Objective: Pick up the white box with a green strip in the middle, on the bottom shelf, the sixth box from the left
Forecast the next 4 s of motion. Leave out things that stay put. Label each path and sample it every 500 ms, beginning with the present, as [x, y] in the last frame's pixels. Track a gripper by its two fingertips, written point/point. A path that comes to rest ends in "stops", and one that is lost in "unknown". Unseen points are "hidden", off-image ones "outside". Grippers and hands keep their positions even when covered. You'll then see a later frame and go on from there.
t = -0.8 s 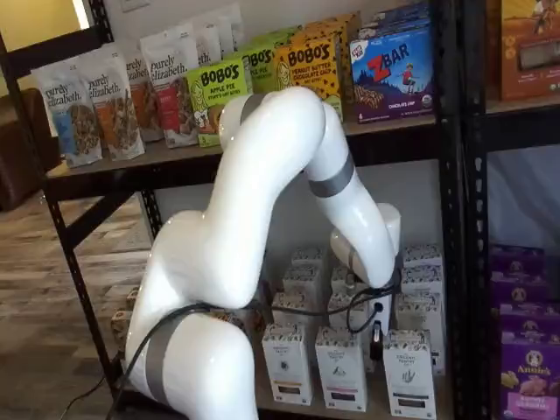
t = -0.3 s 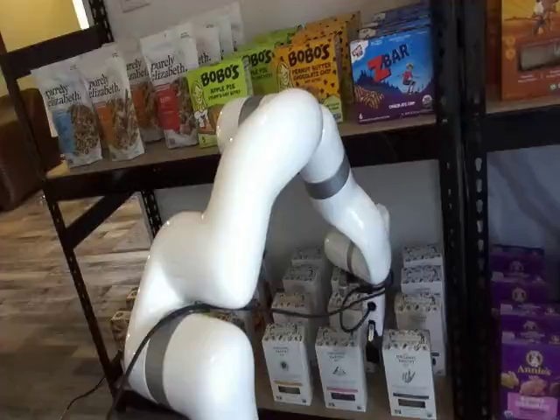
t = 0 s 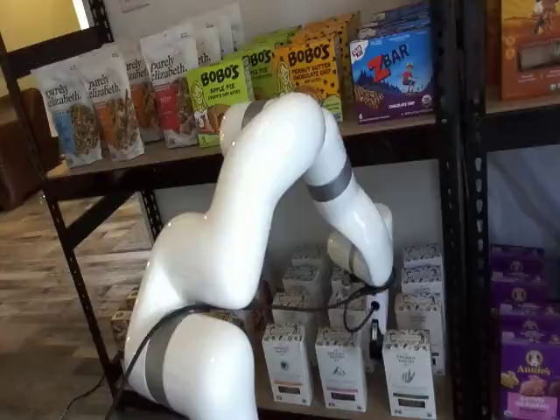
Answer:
white box with green strip: [409, 374] [409, 374] [409, 374] [409, 374] [409, 374] [409, 374] [407, 377] [399, 384] [387, 388]
gripper: [376, 356]/[378, 325] [387, 353]/[389, 323] [397, 362]/[398, 333] [400, 366]/[400, 339] [400, 364]/[401, 343] [399, 364]/[399, 345] [400, 363]/[400, 348] [390, 371]/[391, 355] [374, 373]/[376, 356]

